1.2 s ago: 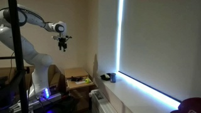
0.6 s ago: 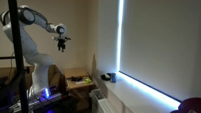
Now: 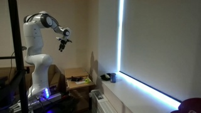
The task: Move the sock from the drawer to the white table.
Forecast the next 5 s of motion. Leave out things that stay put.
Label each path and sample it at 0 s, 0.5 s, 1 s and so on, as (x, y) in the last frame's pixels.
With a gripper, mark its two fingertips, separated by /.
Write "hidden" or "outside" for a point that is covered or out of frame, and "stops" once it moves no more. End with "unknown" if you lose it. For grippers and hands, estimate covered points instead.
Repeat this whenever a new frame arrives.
gripper: (61, 52)/(60, 50) (60, 50)/(60, 49) (61, 51)/(63, 51) (69, 57)/(71, 58) (71, 59)/(73, 62) (70, 59)/(73, 61) (70, 59)/(73, 62) (78, 70)/(82, 72) (72, 74)/(76, 76) (72, 76)/(76, 77) (70, 80)/(75, 80)

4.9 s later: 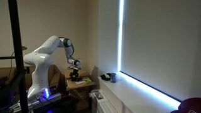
black sock: (77, 79) (76, 79) (75, 77) (75, 73) (80, 67) (88, 68) (99, 63) (104, 66) (109, 69) (110, 69) (108, 70)
gripper: (71, 79)/(75, 79) (72, 80)/(74, 80) (74, 79)/(74, 79) (74, 70)/(74, 70) (76, 63)/(77, 63) (85, 65)/(85, 65) (98, 58)/(99, 58) (101, 60)/(101, 60) (108, 65)/(109, 65) (110, 67)/(110, 67) (106, 69)/(106, 69)

